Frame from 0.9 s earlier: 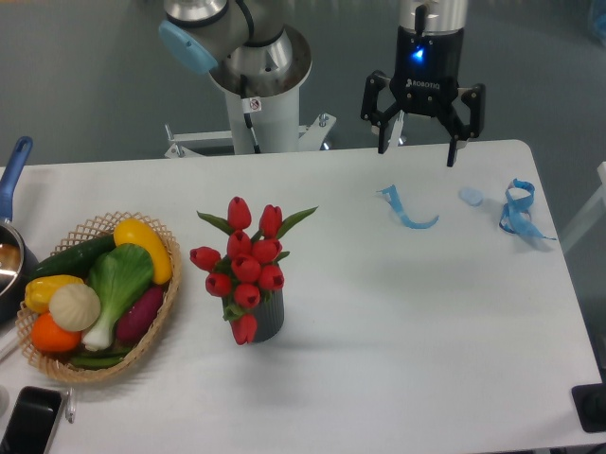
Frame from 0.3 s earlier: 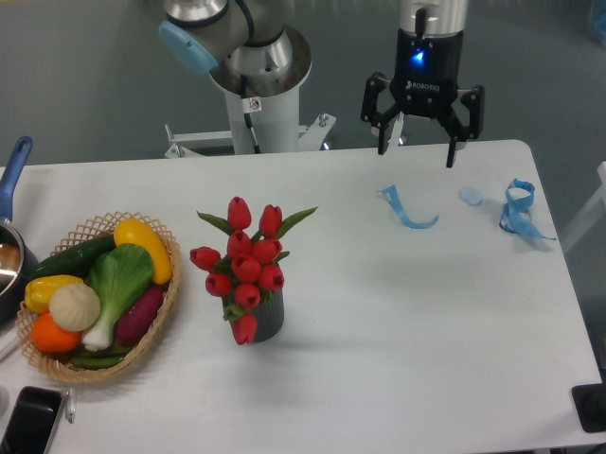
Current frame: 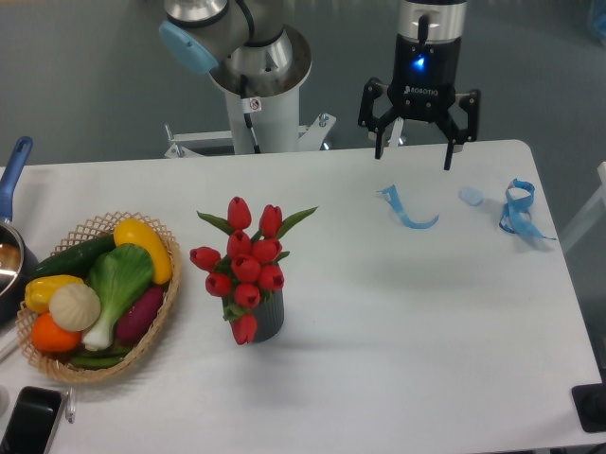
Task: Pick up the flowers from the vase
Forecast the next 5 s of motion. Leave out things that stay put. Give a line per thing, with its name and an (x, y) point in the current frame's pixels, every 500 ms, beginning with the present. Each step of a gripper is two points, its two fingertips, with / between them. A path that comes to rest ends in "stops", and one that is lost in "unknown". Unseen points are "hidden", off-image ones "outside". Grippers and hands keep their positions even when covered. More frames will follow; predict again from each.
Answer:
red tulip bouquet: (247, 268) (247, 268) (247, 268) (247, 268) (247, 268) (247, 268) (247, 269) (247, 270) (245, 271) (241, 270) (249, 254)
gripper: (444, 166)/(381, 157) (429, 193)/(367, 182) (376, 232)/(321, 211) (326, 243)/(275, 214) (299, 268)/(251, 235) (281, 286)/(235, 250) (271, 290)/(232, 258) (264, 288)/(237, 266) (264, 287)/(238, 265) (258, 279)/(234, 260) (264, 265)/(239, 246)

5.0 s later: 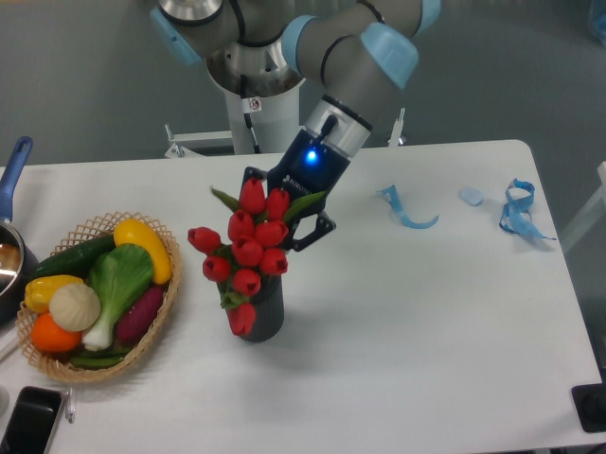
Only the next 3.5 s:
red tulip bouquet: (249, 254) (270, 236) (291, 218) (309, 197) (327, 177) (367, 174) (470, 199) (510, 225)
gripper: (264, 265)/(239, 246) (282, 249)/(255, 231) (300, 233)/(271, 215) (312, 218)/(282, 199) (328, 197)/(297, 177) (347, 193)/(315, 173) (469, 221)/(435, 205) (508, 241)/(474, 228)

